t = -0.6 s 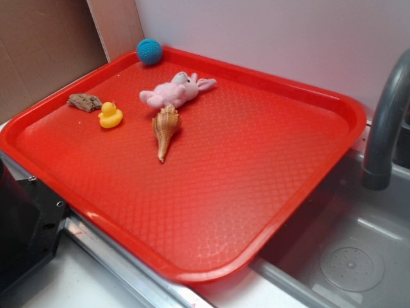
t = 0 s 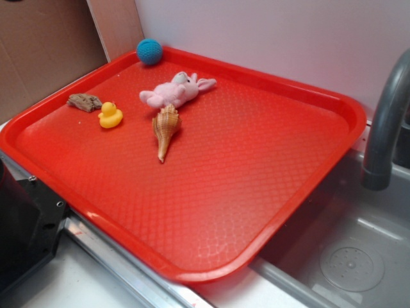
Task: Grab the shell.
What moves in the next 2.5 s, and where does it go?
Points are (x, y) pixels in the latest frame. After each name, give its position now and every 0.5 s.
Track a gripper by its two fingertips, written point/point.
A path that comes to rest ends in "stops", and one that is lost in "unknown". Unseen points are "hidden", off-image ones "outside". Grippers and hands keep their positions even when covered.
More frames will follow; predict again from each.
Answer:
robot's right gripper: outside outside (86, 38)/(132, 39) (139, 97)/(181, 97) (156, 128)/(196, 131) (156, 135)/(186, 140)

